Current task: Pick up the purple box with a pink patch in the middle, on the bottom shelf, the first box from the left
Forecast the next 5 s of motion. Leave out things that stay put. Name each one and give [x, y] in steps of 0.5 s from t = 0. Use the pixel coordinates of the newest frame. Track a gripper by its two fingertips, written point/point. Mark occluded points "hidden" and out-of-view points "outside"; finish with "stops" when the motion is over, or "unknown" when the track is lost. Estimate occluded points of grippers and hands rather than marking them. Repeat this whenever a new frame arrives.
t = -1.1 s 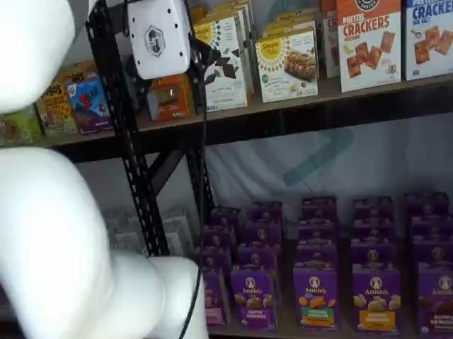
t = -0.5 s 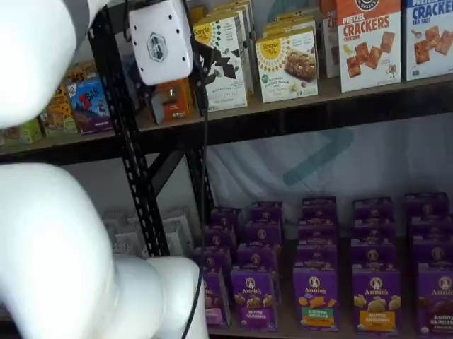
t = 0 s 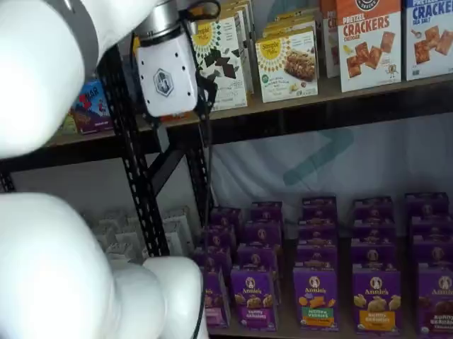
gripper: [166, 146]/[205, 141] [169, 179]/[207, 177] [174, 206]/[209, 206] [181, 233]/[214, 234] [183, 265]/[214, 266] [180, 283]/[209, 284] [176, 291]/[204, 293] [180, 288]/[206, 290] [186, 278]/[211, 281] [188, 273]/[213, 277] [192, 271]/[217, 273]

